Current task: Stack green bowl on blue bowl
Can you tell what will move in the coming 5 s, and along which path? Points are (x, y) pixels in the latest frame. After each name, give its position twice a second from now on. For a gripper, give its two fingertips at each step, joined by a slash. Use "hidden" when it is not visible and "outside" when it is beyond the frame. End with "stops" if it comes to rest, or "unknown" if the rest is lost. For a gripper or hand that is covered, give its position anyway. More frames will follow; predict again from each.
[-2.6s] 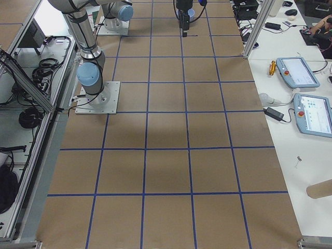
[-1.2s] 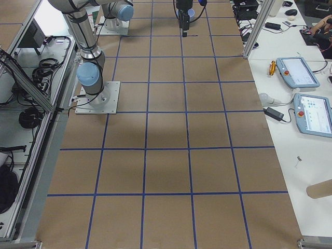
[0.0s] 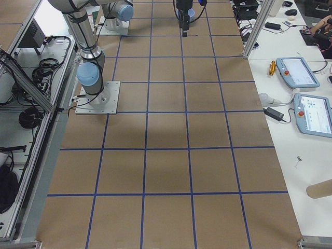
robot's left gripper: outside outside outside outside outside outside outside outside outside outside (176, 3)/(175, 3)

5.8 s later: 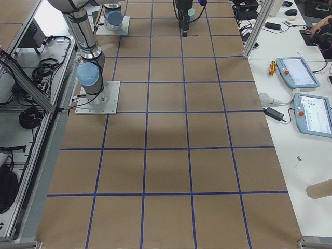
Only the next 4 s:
robot's left gripper: (179, 4)/(174, 4) outside outside outside outside outside outside outside outside

